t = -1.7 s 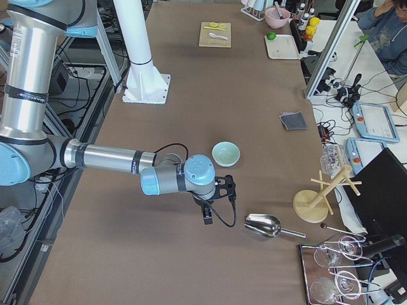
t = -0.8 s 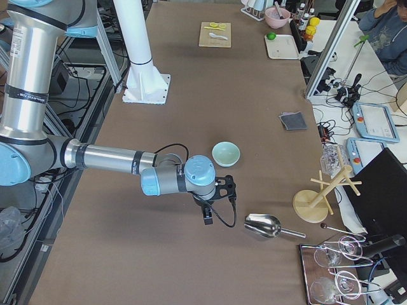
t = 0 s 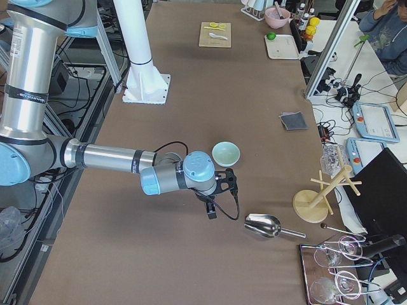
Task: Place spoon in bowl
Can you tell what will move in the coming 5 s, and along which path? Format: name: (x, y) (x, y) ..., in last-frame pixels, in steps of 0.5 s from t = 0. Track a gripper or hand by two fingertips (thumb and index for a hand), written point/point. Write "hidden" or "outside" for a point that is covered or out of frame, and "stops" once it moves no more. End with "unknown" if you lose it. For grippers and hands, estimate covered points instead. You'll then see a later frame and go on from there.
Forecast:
pale green bowl: (226, 154) (226, 154) (226, 154) (226, 154) (226, 154) (226, 149) (226, 140) (226, 130) (222, 117) (213, 99) (204, 81)
left gripper: (213, 219)/(212, 213) (213, 215)/(211, 210) (212, 212)/(211, 207) (218, 199)/(216, 194) (224, 183)/(223, 178) (228, 169)/(226, 165) (227, 158)/(226, 154) (227, 147)/(226, 143) (222, 132)/(222, 128) (211, 111)/(211, 108) (199, 91)/(199, 88)
right gripper: outside outside outside outside (226, 14)/(226, 12) (226, 16)/(226, 14) (225, 19)/(225, 16) (224, 22)/(224, 19) (223, 25)/(223, 23) (220, 30)/(220, 27) (218, 34)/(218, 31)
hand on the left: (394, 4)/(395, 1) (395, 5)/(395, 1) (395, 5)/(395, 1) (395, 4)/(395, 0) (394, 3)/(394, 0) (392, 3)/(393, 1) (390, 5)/(391, 3) (387, 7)/(389, 4) (385, 8)/(387, 5) (382, 8)/(383, 5) (379, 8)/(380, 5)

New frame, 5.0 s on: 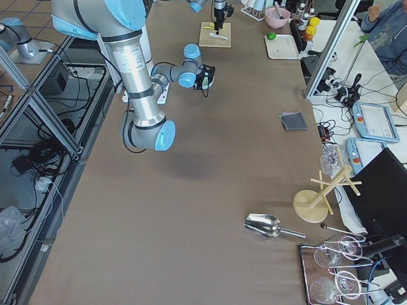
white spoon: (218, 36) (218, 36) (218, 36) (218, 38) (219, 41) (217, 49) (211, 64) (205, 79) (206, 82) stops
left gripper: (198, 89)/(198, 86) (198, 89)/(198, 86) (197, 90)/(197, 86) (199, 91)/(199, 87) (203, 94)/(203, 90) (207, 104)/(207, 100) (212, 120)/(212, 117) (217, 137)/(217, 133) (218, 154)/(218, 150) (220, 172)/(219, 167) (221, 191)/(221, 186)
right gripper: (218, 34)/(218, 32) (218, 36)/(218, 34) (219, 37)/(219, 35) (220, 39)/(220, 37) (221, 41)/(221, 40) (219, 50)/(219, 48) (213, 64)/(213, 62) (207, 77)/(207, 75) (220, 60)/(220, 57) outside outside
hand on the left: (379, 8)/(380, 5) (384, 7)/(385, 4) (390, 6)/(390, 3) (388, 12)/(388, 10) (380, 26)/(377, 28) (377, 30)/(373, 32) (378, 25)/(374, 23) (380, 20)/(375, 14) (368, 12)/(362, 9) (365, 13)/(360, 12) (368, 20)/(364, 21)

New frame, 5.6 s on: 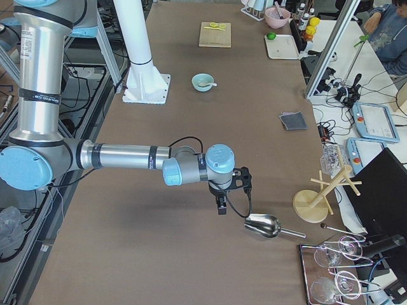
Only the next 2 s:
left gripper: (223, 214)/(222, 209) (226, 209)/(225, 204) (228, 205)/(227, 200) stops
hand on the left: (373, 29)/(368, 33) (380, 13)/(380, 13) (383, 5)/(384, 3) (376, 14)/(374, 13) (369, 22)/(364, 22)

